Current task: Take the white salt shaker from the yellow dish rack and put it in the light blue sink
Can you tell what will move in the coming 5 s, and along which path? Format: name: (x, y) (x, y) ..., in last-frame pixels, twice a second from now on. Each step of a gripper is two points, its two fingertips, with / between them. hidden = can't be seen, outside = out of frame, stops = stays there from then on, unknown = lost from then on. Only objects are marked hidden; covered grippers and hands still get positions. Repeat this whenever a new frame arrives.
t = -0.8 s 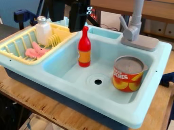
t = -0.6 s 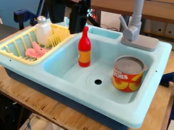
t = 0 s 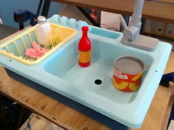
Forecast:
white salt shaker: (44, 31) (44, 31) (44, 31) (44, 31) (43, 29) (39, 24) (47, 17) (59, 25) (67, 44) (69, 57) (67, 67)
black robot gripper: outside outside (28, 9)/(39, 14) (34, 17)/(46, 21) (35, 15)/(46, 21) (32, 11)/(42, 15) (40, 3)/(49, 6) (52, 10)/(62, 14) (60, 30)/(70, 35) (62, 44)/(73, 49) (61, 54)/(71, 59)

